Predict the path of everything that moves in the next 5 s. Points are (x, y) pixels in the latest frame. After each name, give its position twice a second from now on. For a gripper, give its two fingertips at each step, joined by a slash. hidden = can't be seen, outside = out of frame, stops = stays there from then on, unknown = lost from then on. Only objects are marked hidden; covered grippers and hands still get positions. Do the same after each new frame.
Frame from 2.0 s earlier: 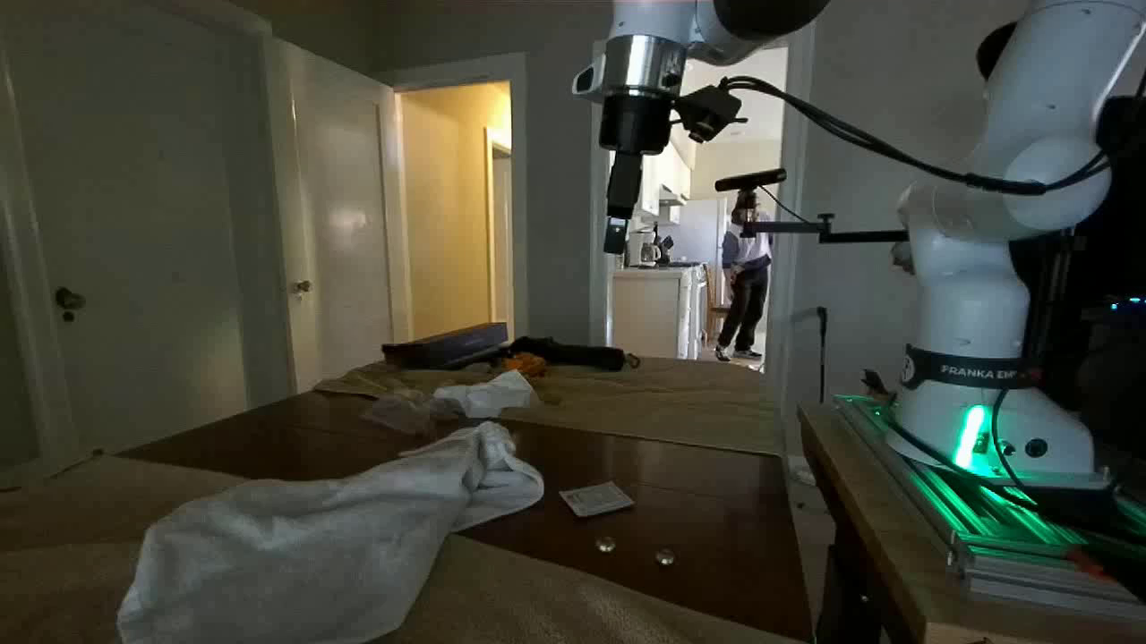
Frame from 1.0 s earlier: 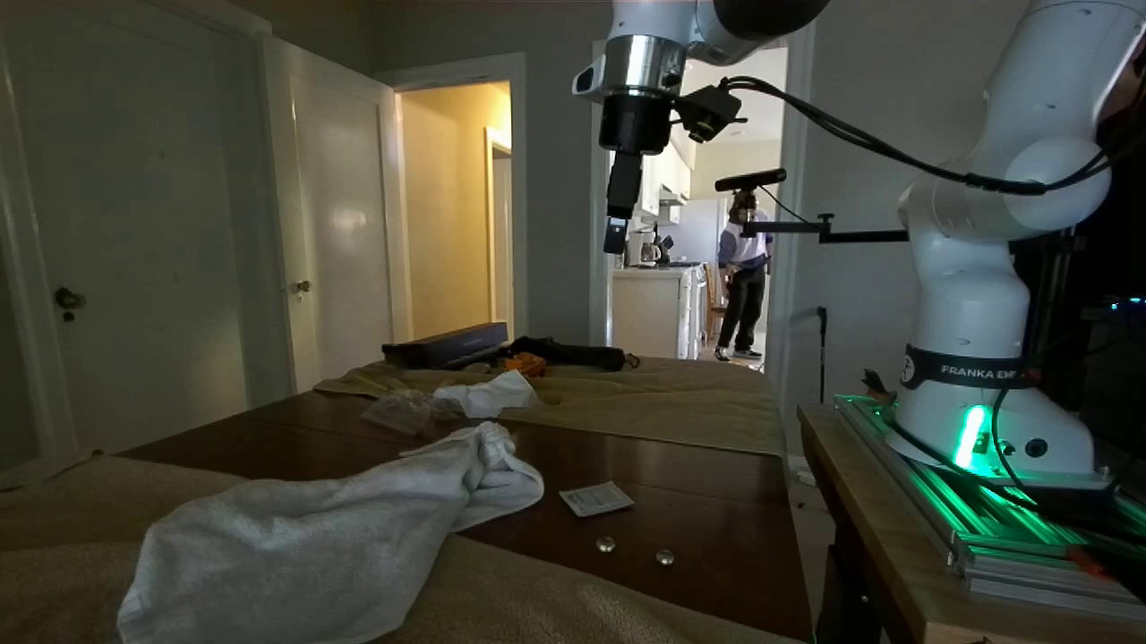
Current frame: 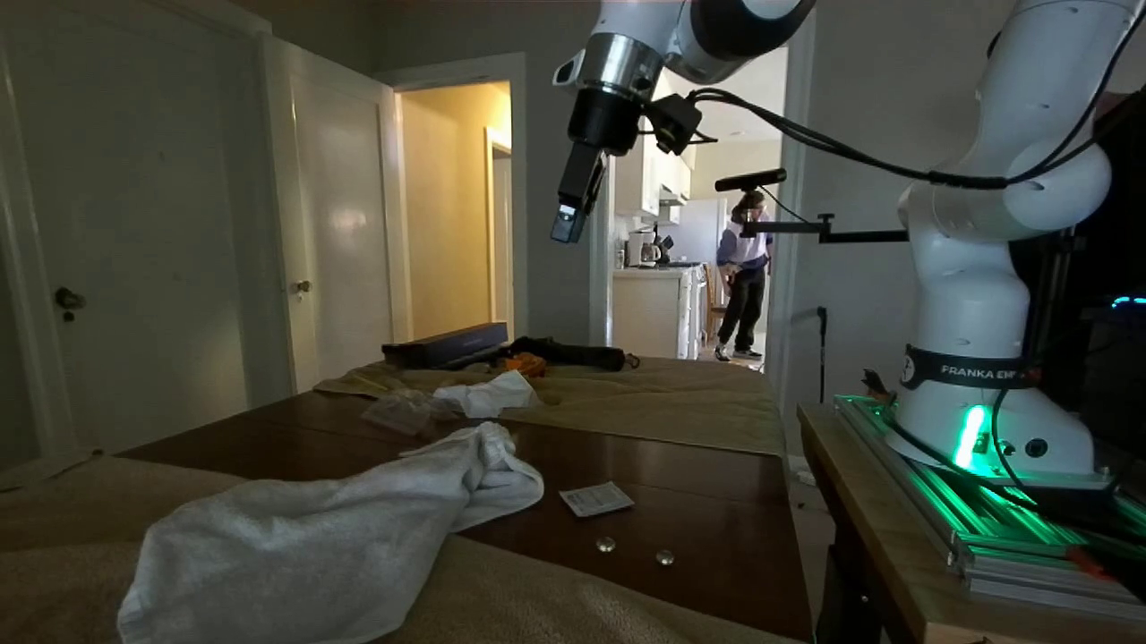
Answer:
gripper: (567, 241)/(557, 242) (486, 256)/(472, 254) (420, 269)/(398, 274) (401, 267)/(373, 273) (411, 292)/(382, 303) (337, 325)/(295, 346) (258, 366)/(220, 412) (240, 409)/(235, 470) (275, 445)/(296, 505) (267, 463)/(310, 515) (244, 463)/(288, 513)

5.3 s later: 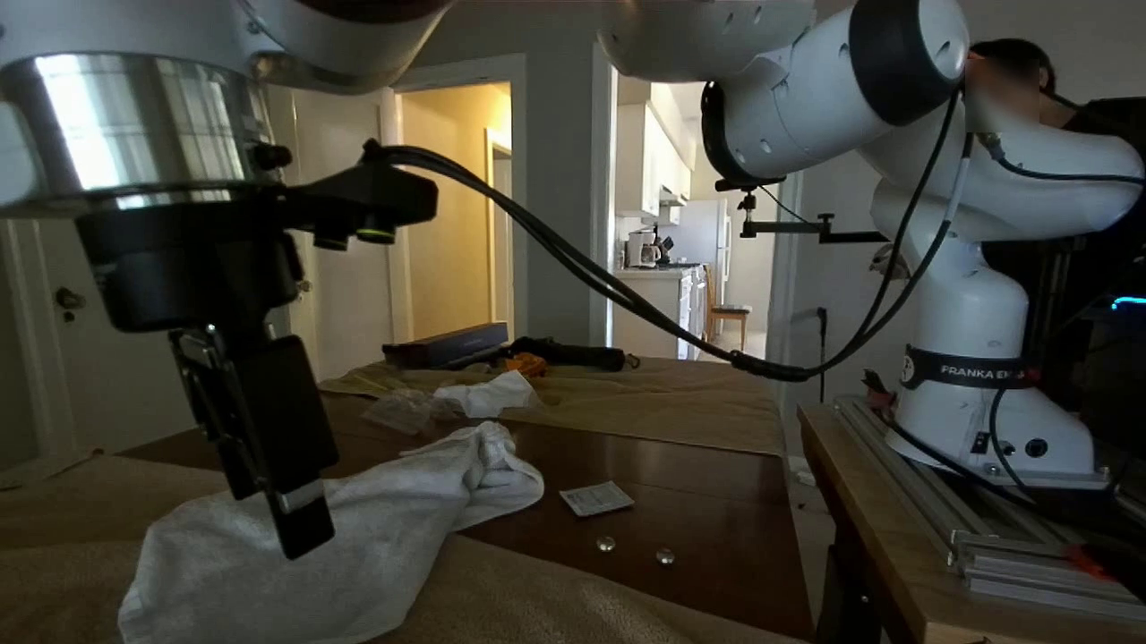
gripper: (257, 486)/(305, 538) (287, 581)/outside (338, 567)/outside (309, 516)/(422, 580) (214, 569)/(337, 641) (183, 602)/outside (160, 624)/outside (165, 632)/outside (235, 574)/outside (371, 529)/(461, 630) (366, 571)/outside

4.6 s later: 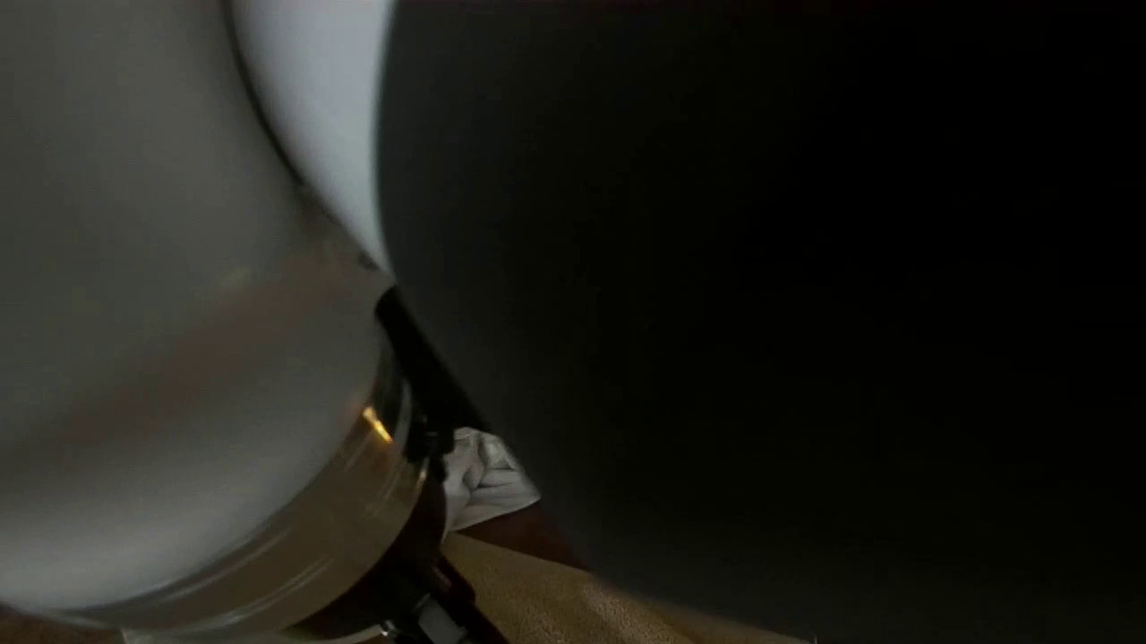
clear plastic cup: hidden hidden hidden hidden hidden hidden hidden (338, 585) (346, 511) (343, 493) (338, 485)
yellow-green tennis ball: hidden hidden hidden hidden hidden hidden hidden (355, 576) (368, 516) (375, 508) (376, 504)
gripper: (380, 533)/(469, 640) (355, 583)/outside (323, 597)/outside (278, 615)/outside (180, 630)/outside (195, 635)/outside (269, 630)/(271, 635) (330, 536)/(331, 540) (363, 458)/(363, 460) (373, 457)/(372, 459) (402, 429)/(401, 432)

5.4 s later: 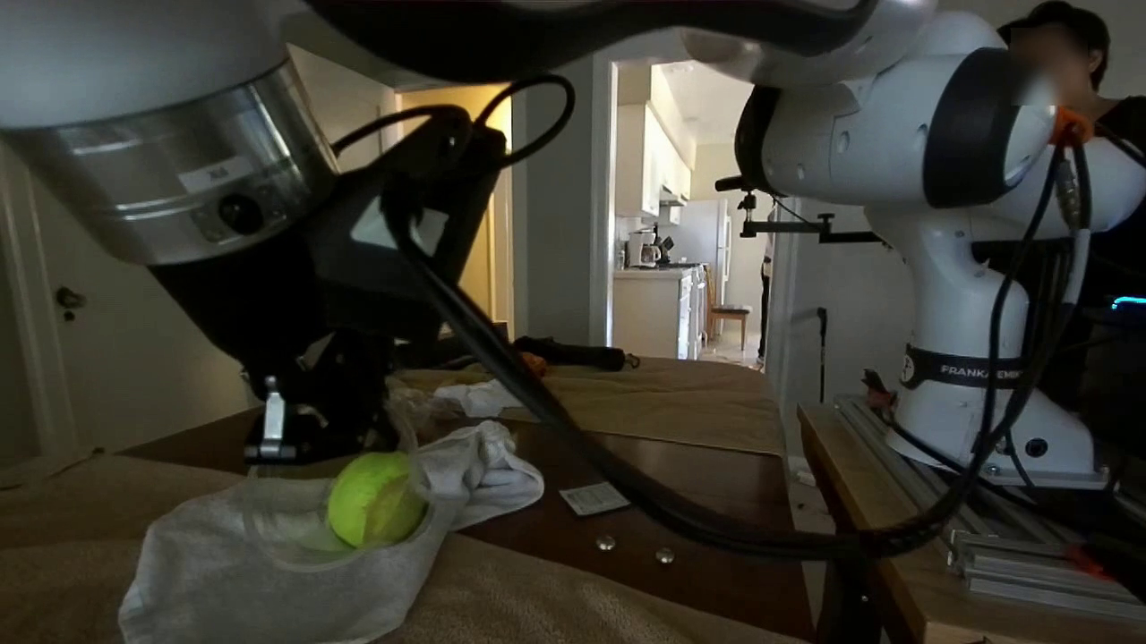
clear plastic cup: (335, 478) (171, 486) (57, 494) (74, 532) (74, 516) (89, 492) (134, 460) (165, 438) (226, 401) (303, 371) (295, 385)
yellow-green tennis ball: (376, 501) (220, 504) (79, 515) (106, 554) (100, 534) (109, 506) (153, 466) (183, 442) (238, 406) (312, 376) (300, 394)
gripper: (382, 437)/(381, 440) (245, 428)/(244, 432) (111, 436)/(109, 440) (146, 479)/(143, 483) (152, 489)/(149, 493) (161, 437)/(157, 439) (209, 414)/(206, 415) (220, 407)/(217, 407) (270, 380)/(267, 380) (335, 359)/(333, 359) (324, 369)/(322, 368)

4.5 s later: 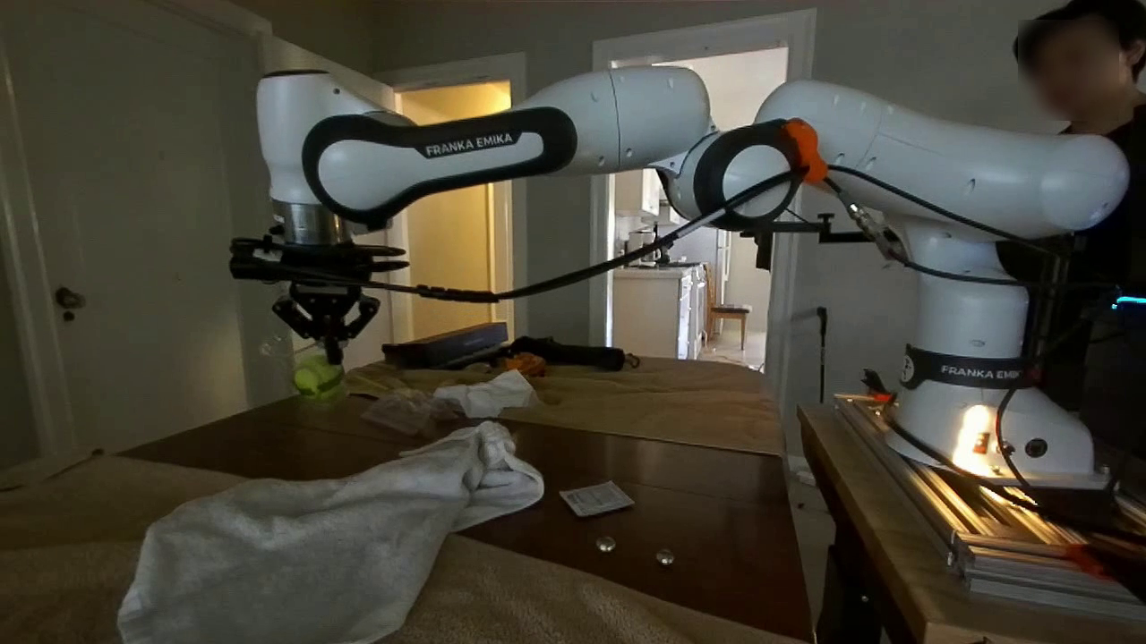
clear plastic cup: (308, 368) (295, 386) (290, 416) (295, 428) (317, 419) (332, 406) (343, 392) (334, 398) (312, 422) (300, 431) (299, 431)
yellow-green tennis ball: (317, 374) (299, 395) (291, 428) (296, 440) (321, 432) (338, 418) (350, 402) (340, 408) (315, 433) (302, 443) (301, 444)
gripper: (336, 359)/(335, 359) (322, 371)/(320, 370) (308, 418)/(307, 417) (312, 431)/(311, 431) (328, 426)/(327, 426) (359, 387)/(358, 386) (365, 378)/(364, 378) (352, 394)/(351, 394) (330, 421)/(328, 420) (319, 431)/(303, 422) (342, 412)/(297, 394)

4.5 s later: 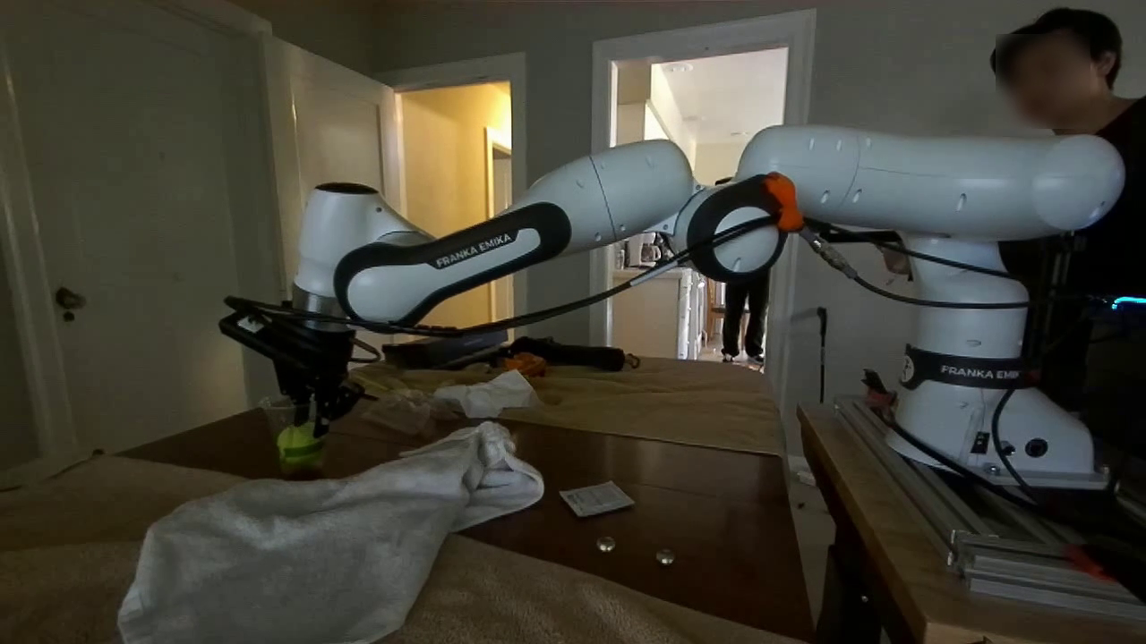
gripper: (320, 431)/(302, 421) (344, 408)/(297, 391) (347, 326)/(278, 320) (334, 297)/(255, 301) (328, 296)/(257, 314) (331, 297)/(262, 316) (320, 293)/(259, 297) (339, 316)/(286, 322) (356, 315)/(306, 326) (352, 312)/(303, 322) (350, 330)/(319, 339)

